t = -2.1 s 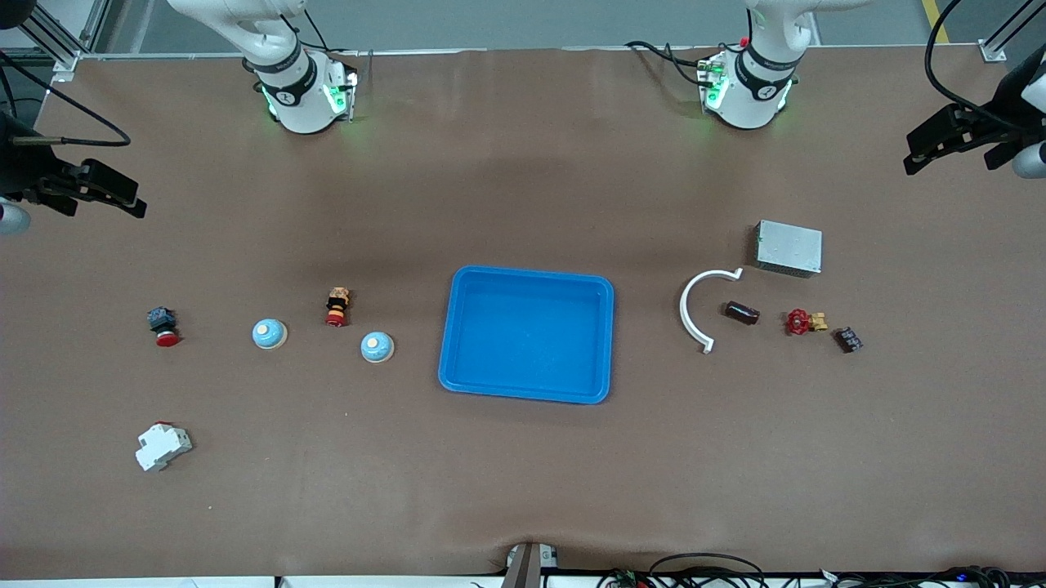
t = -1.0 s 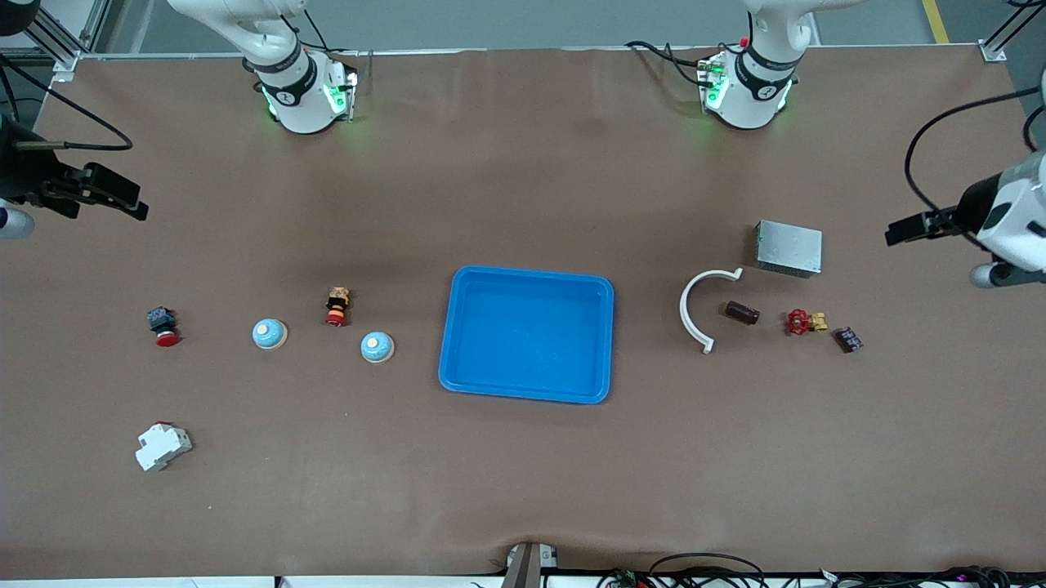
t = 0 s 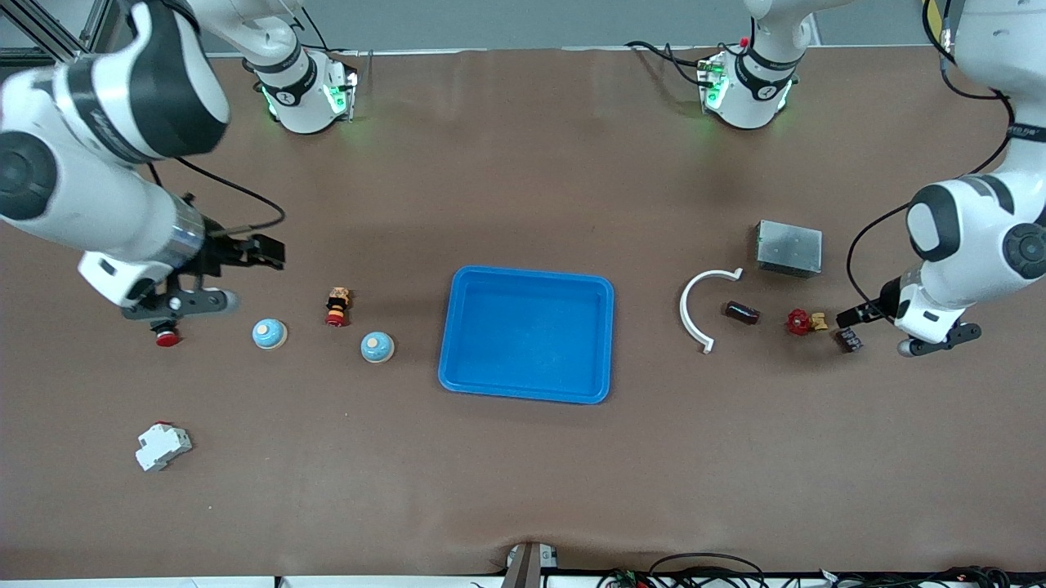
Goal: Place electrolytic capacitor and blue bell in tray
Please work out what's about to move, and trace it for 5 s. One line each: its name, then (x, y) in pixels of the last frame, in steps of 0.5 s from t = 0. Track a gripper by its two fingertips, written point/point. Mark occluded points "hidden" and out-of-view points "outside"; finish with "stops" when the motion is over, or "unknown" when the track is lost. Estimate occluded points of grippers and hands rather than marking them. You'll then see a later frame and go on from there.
short black electrolytic capacitor: (848, 340) (848, 340) (848, 340) (848, 340) (851, 329) (775, 322) (708, 324) (641, 326) (575, 328) stops
robot's left gripper: (842, 324)/(878, 313) (836, 338)/(859, 331) (844, 340)/(859, 335) (847, 341)/(860, 337) (849, 331)/(862, 325) (765, 325)/(777, 316) (654, 321)/(662, 308) (576, 326)/(582, 313) (570, 324)/(576, 311) (572, 339)/(586, 307) (611, 364)/(627, 322)
robot's right gripper: (223, 270)/(281, 264) (320, 269)/(375, 269) (345, 288)/(396, 288) (342, 310)/(391, 303) (345, 341)/(389, 320) (346, 349)/(381, 318) (358, 347)/(388, 314) (359, 354)/(386, 320) (366, 357)/(391, 321) (367, 366)/(389, 329) (367, 366)/(390, 329)

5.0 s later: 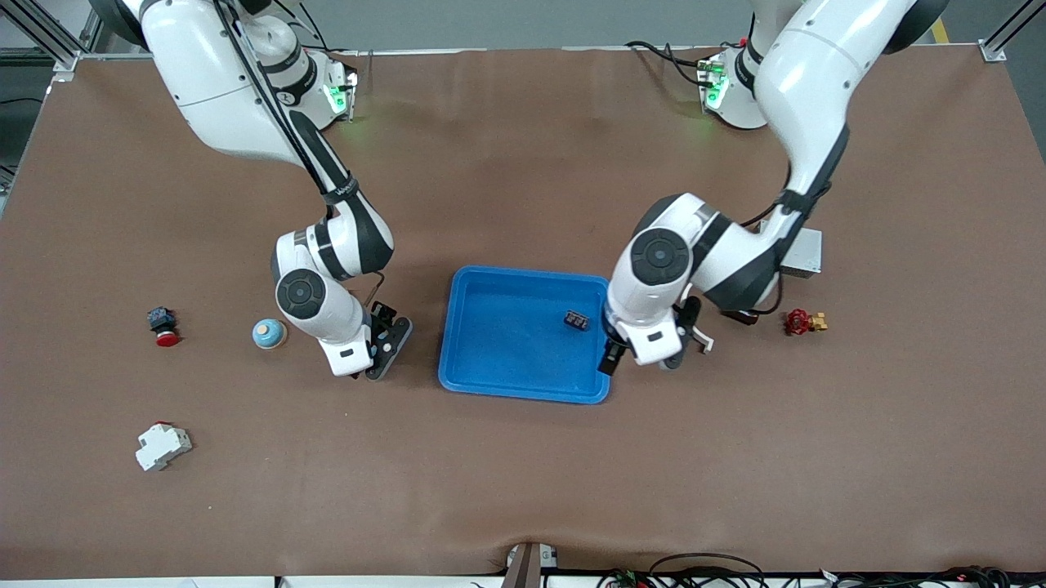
dark brown electrolytic capacitor: (742, 312) hidden (742, 312) (742, 312) (742, 312) (742, 312) (742, 317) (741, 322) (732, 329) (675, 343) (607, 345)
robot's left gripper: (606, 363)/(623, 321) (685, 374)/(704, 329) (758, 369)/(781, 327) (784, 357)/(808, 319) (780, 351)/(802, 314) (749, 341)/(765, 303) (743, 330)/(754, 304) (744, 324)/(749, 312) (739, 342)/(745, 330) (680, 356)/(684, 342) (610, 356)/(612, 342)
robot's right gripper: (367, 366)/(390, 329) (371, 362)/(387, 336) (371, 349)/(390, 325) (405, 320)/(433, 303) (443, 313)/(474, 302) (467, 316)/(496, 308) (473, 314)/(501, 306) (480, 313)/(507, 306) (484, 315)/(511, 307) (478, 315)/(515, 305) (430, 290)/(476, 276)

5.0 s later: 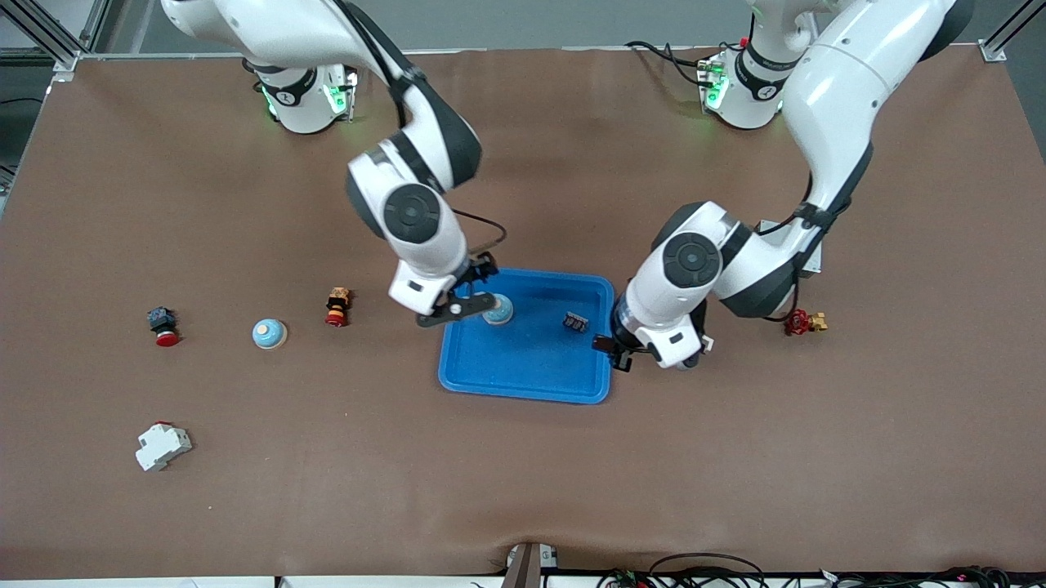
dark brown electrolytic capacitor: (608, 345) (592, 351) (576, 357) stops
robot's left gripper: (613, 356)/(616, 342) (585, 361)/(587, 347) (576, 367)/(578, 353) (574, 382)/(579, 348) (608, 402)/(613, 356) (664, 389)/(685, 342) (734, 362)/(771, 319) (825, 312)/(874, 276) (892, 274)/(950, 244) (904, 234)/(973, 212) (917, 200)/(991, 190)
robot's right gripper: (436, 292)/(482, 278) (341, 275)/(387, 253) (283, 283)/(327, 258) (243, 309)/(284, 281) (248, 318)/(284, 289) (233, 332)/(266, 300) (247, 335)/(277, 303) (250, 346)/(280, 314) (253, 349)/(283, 318) (255, 352)/(284, 320) (261, 348)/(281, 326)

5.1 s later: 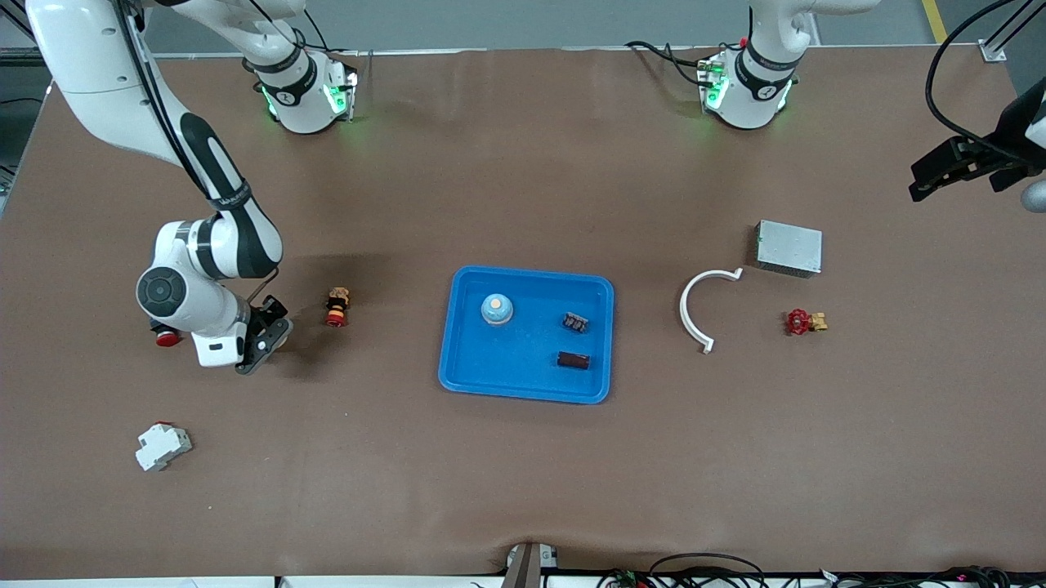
blue bell: (270, 333) (281, 322) (326, 305) (394, 295) (456, 298) (496, 302) (501, 313) (493, 332) (480, 345) stops
robot's right gripper: (261, 347)/(281, 325) (269, 329)/(292, 309) (309, 308)/(337, 293) (384, 289)/(416, 281) (438, 297)/(469, 293) (478, 298)/(509, 298) (485, 309)/(516, 309) (474, 333)/(504, 333) (462, 350)/(492, 349) (469, 352)/(498, 350) (470, 350)/(502, 348)

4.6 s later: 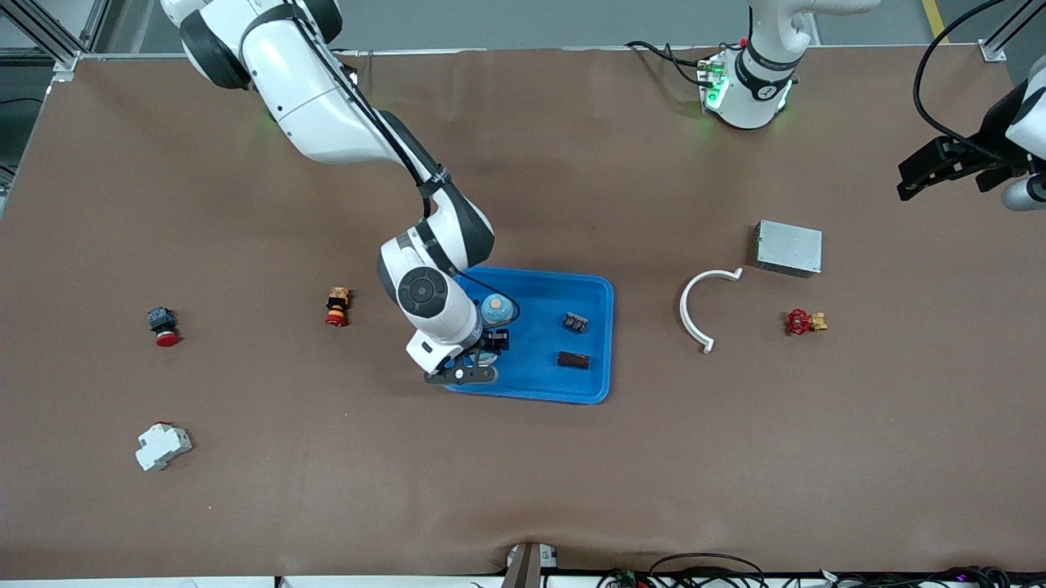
robot's left gripper: (903, 195)/(975, 186) (906, 193)/(979, 185) (908, 192)/(980, 183) (906, 188)/(979, 180) (903, 185)/(976, 177) (903, 184)/(976, 177) (893, 196)/(965, 189) (884, 187)/(952, 182) stops
robot's right gripper: (469, 352)/(498, 350) (465, 350)/(506, 347) (460, 337)/(504, 334) (427, 279)/(477, 275) (382, 238)/(435, 235) (334, 200)/(389, 198) (282, 206)/(338, 205) (213, 208)/(269, 207) (126, 215)/(182, 214) (104, 215)/(166, 215) (84, 209)/(148, 210)

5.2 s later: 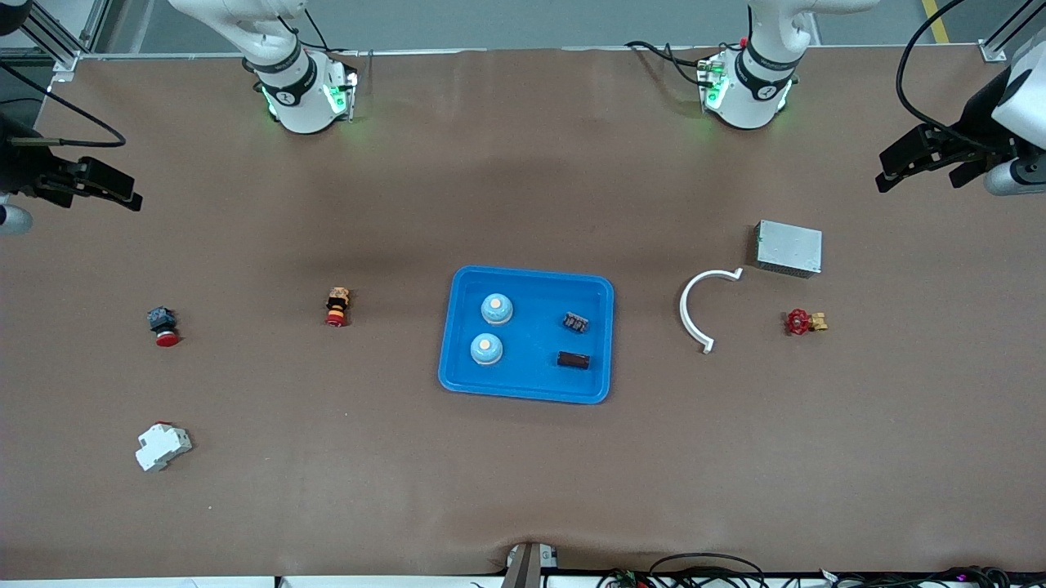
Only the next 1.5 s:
robot's right gripper: (76, 203)/(139, 205) (43, 197)/(106, 204) (48, 199)/(110, 206) (51, 201)/(114, 208)

